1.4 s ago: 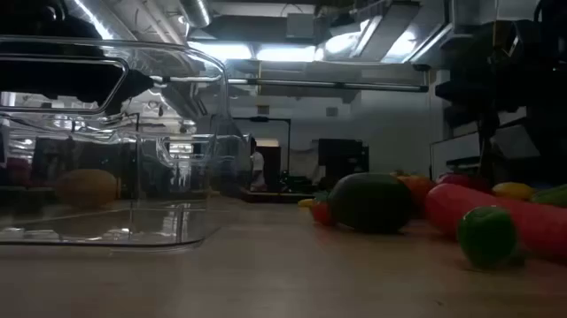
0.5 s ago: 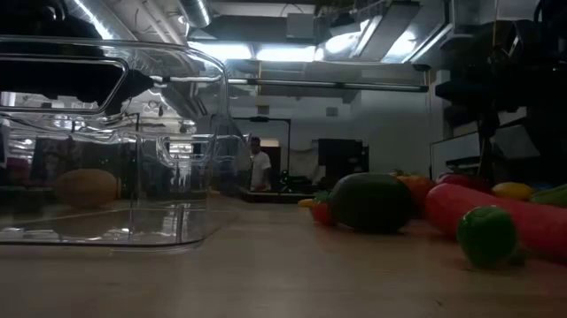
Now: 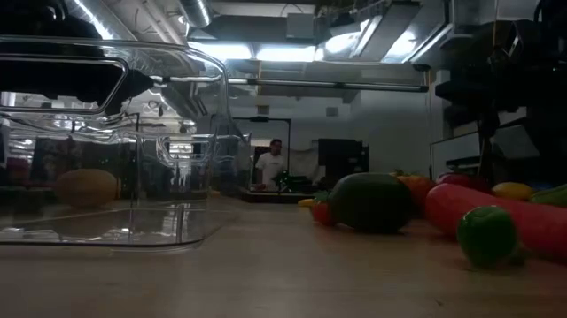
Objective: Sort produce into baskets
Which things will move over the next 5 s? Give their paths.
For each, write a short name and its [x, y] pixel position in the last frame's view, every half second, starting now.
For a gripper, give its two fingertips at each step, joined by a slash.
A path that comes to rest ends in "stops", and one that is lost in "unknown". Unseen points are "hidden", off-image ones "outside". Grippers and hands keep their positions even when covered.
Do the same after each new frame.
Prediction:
robot's right gripper: [435, 95]/[434, 98] [435, 95]/[434, 98] [434, 96]/[434, 99] [434, 86]/[433, 111] [439, 51]/[436, 89] [423, 75]/[438, 100] [402, 116]/[425, 130] [401, 157]/[425, 170] [407, 188]/[431, 199] [410, 197]/[430, 205] [384, 177]/[402, 187]

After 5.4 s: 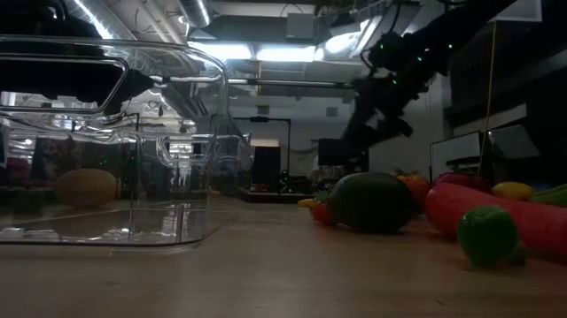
dark round fruit: [351, 148] [307, 98] [258, 77] [235, 116] [224, 148] [222, 154] [222, 155] [225, 178] stops
clear plastic basket: [193, 172] [193, 172] [193, 172] [193, 172] [198, 171] [210, 173] stops
robot's left gripper: [153, 83]/[153, 83] [153, 83]/[153, 83] [153, 85]/[153, 85] [154, 87]/[154, 87] [154, 87]/[154, 87] [154, 87]/[154, 87] [154, 87]/[154, 87] [154, 87]/[154, 87] [156, 68]/[156, 67] [157, 63]/[153, 46] [147, 15]/outside
robot's right gripper: [345, 133]/[360, 146] [298, 74]/[307, 94] [245, 69]/[256, 90] [214, 121]/[229, 138] [211, 152]/[228, 166] [208, 150]/[225, 164] [209, 150]/[225, 164] [206, 147]/[227, 165] [205, 128]/[225, 152] [227, 70]/[241, 96] [271, 46]/[282, 68]

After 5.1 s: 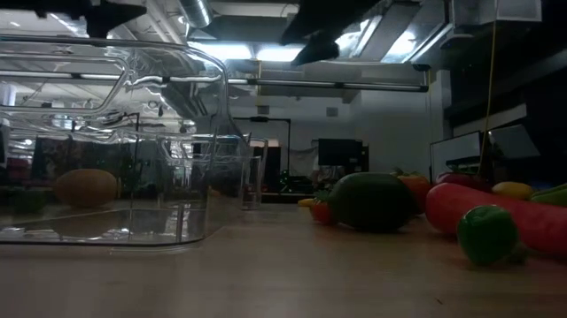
robot's left gripper: [149, 9]/outside [156, 21]/[156, 1] [93, 89]/[104, 80] [84, 132]/[97, 128] [103, 152]/[112, 148] [100, 155]/[111, 152] [80, 171]/[90, 171] [85, 178]/[91, 178] [89, 179]/[92, 179] [85, 177]/[87, 178] [88, 172]/[89, 172]
robot's right gripper: [282, 42]/[292, 63] [342, 70]/[354, 88] [358, 105]/[369, 121] stops

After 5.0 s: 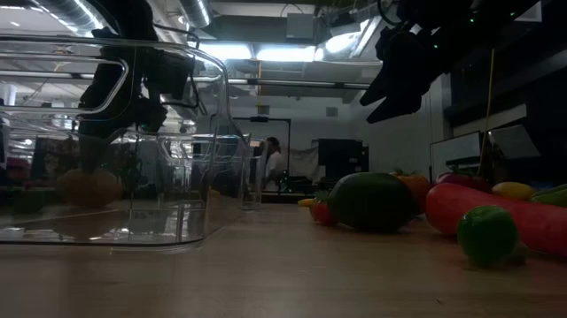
orange mango: [89, 188] [90, 188] [94, 183] [98, 177] [103, 163] [145, 118] [184, 93] [191, 125] [194, 160] [196, 173] [198, 185]
robot's left gripper: [88, 172]/[89, 172] [87, 177]/[88, 177] [89, 179]/[90, 180] [96, 186]/[97, 186] [105, 158]/[104, 156] [143, 112]/[147, 102] [194, 80]/[198, 59] [191, 133]/[195, 121] [191, 156]/[196, 149] [190, 156]/[196, 149] [193, 157]/[200, 146]

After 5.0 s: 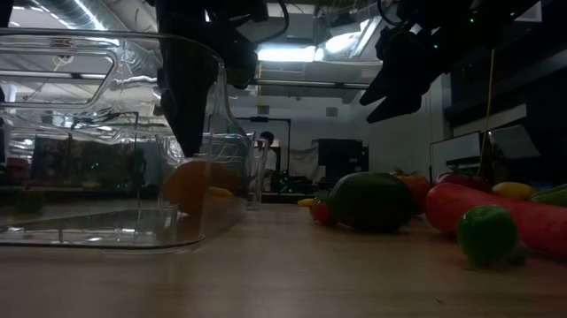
small green vegetable: [29, 202] [29, 202] [29, 202] [29, 202] [29, 202] [29, 202] [29, 202] [26, 193] [94, 137] [159, 108] [193, 125]
robot's left gripper: [193, 157]/[200, 146] [203, 122]/[211, 99] [102, 102]/[102, 90] [41, 155]/[43, 158] [23, 190]/[27, 199] [19, 206]/[25, 215] [15, 209]/[18, 214] [19, 188]/[21, 190] [68, 134]/[73, 129] [190, 104]/[198, 97] [209, 142]/[215, 140]

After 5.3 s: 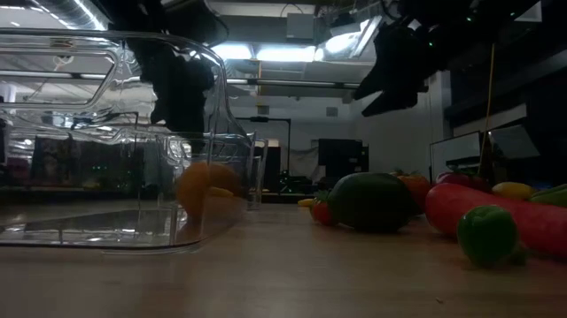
small dark red fruit: hidden hidden hidden hidden hidden hidden hidden [301, 146] [278, 137] [261, 136] [260, 145]
robot's right gripper: [353, 97]/[362, 115] [340, 121]/[355, 136] [327, 158]/[341, 174] [337, 190]/[351, 200] [340, 206]/[352, 211] [342, 208]/[350, 209] [334, 200]/[340, 202] [298, 154]/[304, 158] [272, 116]/[278, 122] [253, 136]/[258, 143] [254, 140]/[260, 145]

